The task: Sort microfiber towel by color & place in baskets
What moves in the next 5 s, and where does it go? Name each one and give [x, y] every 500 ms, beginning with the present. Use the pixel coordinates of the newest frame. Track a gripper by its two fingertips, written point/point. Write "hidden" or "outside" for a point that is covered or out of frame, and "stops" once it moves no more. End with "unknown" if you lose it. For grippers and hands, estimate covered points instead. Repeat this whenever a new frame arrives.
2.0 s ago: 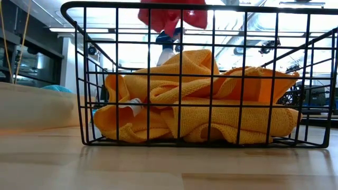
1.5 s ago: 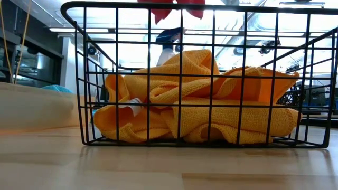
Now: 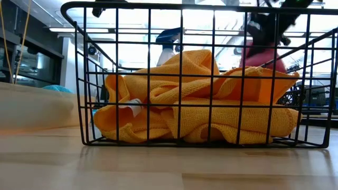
pink microfiber towel: hidden hidden hidden hidden hidden hidden [155, 49] [170, 28] [174, 24] [191, 25] hidden
robot's left gripper: [134, 6]/outside [130, 2]/outside [126, 51]/[132, 46] [138, 98]/[145, 95] [135, 117]/[142, 116] [145, 99]/[145, 99] [146, 28]/[146, 28] [162, 18]/[162, 18] [166, 9]/[166, 9] [155, 12]/[158, 11] [138, 28]/[143, 22]
robot's right gripper: [246, 59]/[247, 59] [243, 84]/[251, 87] [228, 50]/[242, 60] [227, 43]/[240, 54] [226, 43]/[239, 54] [226, 42]/[238, 53] [208, 3]/[211, 22] outside/[189, 13] [176, 13]/[179, 19] [186, 16]/[186, 17] [233, 55]/[233, 55]

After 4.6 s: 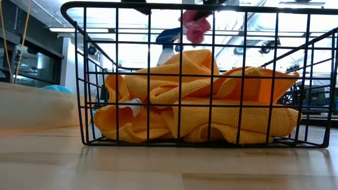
blue microfiber towel: hidden hidden hidden hidden hidden hidden hidden [115, 58] [53, 50] [45, 65] [32, 80]
robot's left gripper: [147, 13]/[150, 13] [140, 28]/[146, 21] [139, 31]/[145, 24] [128, 38]/[135, 32] [106, 96]/[114, 96] [97, 114]/[105, 115] [102, 118]/[103, 118] [113, 51]/[113, 51] [69, 19]/[69, 19] [61, 34]/[61, 34] outside
robot's right gripper: [195, 21]/[195, 21] [243, 69]/[243, 69] [252, 104]/[256, 105] [246, 67]/[260, 71] [226, 43]/[237, 55] [224, 42]/[236, 54] [223, 42]/[235, 54] [218, 37]/[229, 49] [202, 28]/[211, 44] [188, 18]/[200, 39] [190, 12]/[204, 35]

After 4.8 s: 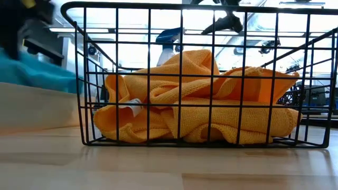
blue microfiber towel: [33, 77] [31, 86] [29, 94] [29, 89] [28, 85] stops
robot's left gripper: [17, 61]/[17, 61] outside outside outside [26, 59]/[10, 47] [21, 45]/[3, 30] outside outside outside outside outside
robot's right gripper: [188, 11]/[201, 33] [191, 14]/[204, 35] [191, 14]/[204, 35] [191, 13]/[204, 35] [191, 13]/[204, 35] [192, 14]/[204, 36] [193, 16]/[206, 37] [195, 17]/[207, 38] [197, 20]/[209, 40] stops

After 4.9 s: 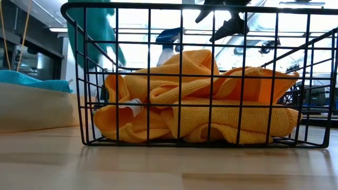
teal microfiber towel: [92, 31] [54, 42] [40, 60] [39, 79] [48, 87] [56, 87] [59, 86] stops
robot's left gripper: outside [50, 20]/[50, 20] [25, 48]/[25, 48] [23, 86]/[23, 86] [21, 115]/[21, 115] [45, 105]/[42, 105] [45, 72]/[31, 68] [121, 20]/[120, 13] [106, 13]/[106, 12] [96, 36]/[96, 36] [96, 46]/[96, 46]
robot's right gripper: [196, 22]/[209, 41] [196, 22]/[210, 41] [196, 23]/[210, 41] [196, 23]/[210, 41] [196, 23]/[210, 41] [196, 23]/[210, 41] [196, 23]/[210, 41] [203, 8]/[213, 34] [210, 16]/[211, 17] [231, 11]/[231, 12] [254, 23]/[254, 23]

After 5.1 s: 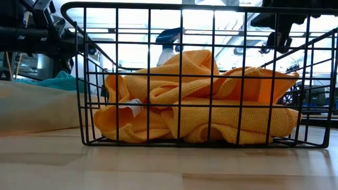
robot's left gripper: [96, 46]/[96, 46] [96, 46]/[96, 46] [96, 46]/[96, 46] [96, 46]/[96, 46] [96, 46]/[96, 46] [96, 46]/[96, 46] [89, 26]/[89, 26] [86, 20]/[86, 20] [83, 27]/[83, 27] [80, 39]/[80, 39] [80, 41]/[80, 41]
robot's right gripper: [251, 23]/[251, 23] [263, 22]/[263, 22] [267, 14]/[267, 14] [268, 30]/[268, 30] [270, 45]/[270, 45] [269, 54]/[269, 54] [273, 37]/[273, 37] [272, 43]/[272, 43] stops

